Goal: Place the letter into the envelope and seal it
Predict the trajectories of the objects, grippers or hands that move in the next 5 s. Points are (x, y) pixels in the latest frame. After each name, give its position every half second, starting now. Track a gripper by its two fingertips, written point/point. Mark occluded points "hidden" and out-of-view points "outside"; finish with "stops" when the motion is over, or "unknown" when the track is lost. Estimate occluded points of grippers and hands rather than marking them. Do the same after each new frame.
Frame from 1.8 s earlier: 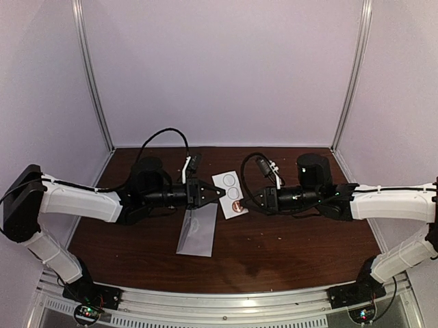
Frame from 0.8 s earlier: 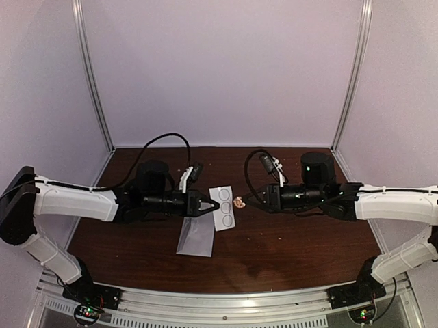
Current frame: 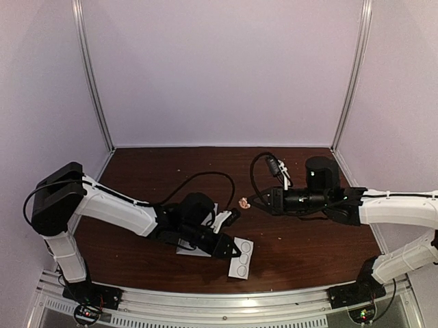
round copper seal sticker: (244, 203) (246, 200) (236, 212) (225, 220) (216, 222) (207, 223) (201, 223) stops
robot's left gripper: (236, 252)/(240, 254) (204, 210)/(215, 214) (163, 224)/(166, 224) (173, 229)/(175, 230) (184, 231)/(184, 231) (191, 230)/(191, 230) (193, 231)/(193, 231) (193, 231)/(193, 231) (193, 231)/(193, 231) (194, 230)/(194, 230) (195, 228)/(195, 228)
robot's right gripper: (247, 201)/(247, 201) (253, 196)/(253, 196) (242, 211)/(242, 211) (227, 218)/(227, 218) (217, 220)/(217, 220) (208, 221)/(208, 221) (204, 222)/(204, 222) stops

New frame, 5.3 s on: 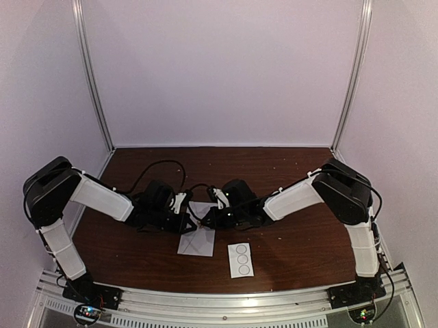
robot's right gripper: (202, 222)/(202, 222) (200, 222)/(204, 222) (200, 222)/(204, 222) (201, 221)/(205, 220) (201, 220)/(205, 219) (201, 219)/(205, 219) (201, 219)/(206, 218) (208, 220)/(214, 219) (205, 218)/(205, 218) (203, 220)/(203, 220) (205, 217)/(205, 217)

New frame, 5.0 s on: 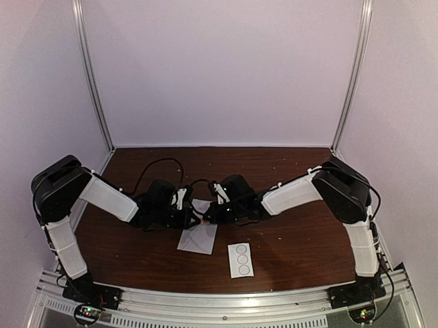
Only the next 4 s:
robot's left gripper: (199, 222)/(199, 222) (199, 222)/(199, 222) (199, 222)/(199, 222) (199, 222)/(199, 222) (199, 222)/(199, 222) (198, 222)/(198, 222) (186, 216)/(188, 216) (187, 171)/(204, 175) (119, 157)/(135, 155)
robot's right gripper: (205, 217)/(205, 217) (207, 217)/(207, 217) (209, 221)/(209, 221) (201, 220)/(201, 220) (203, 221)/(203, 221) (206, 222)/(206, 222) (213, 225)/(216, 225) (203, 191)/(224, 189) (273, 165)/(294, 168)

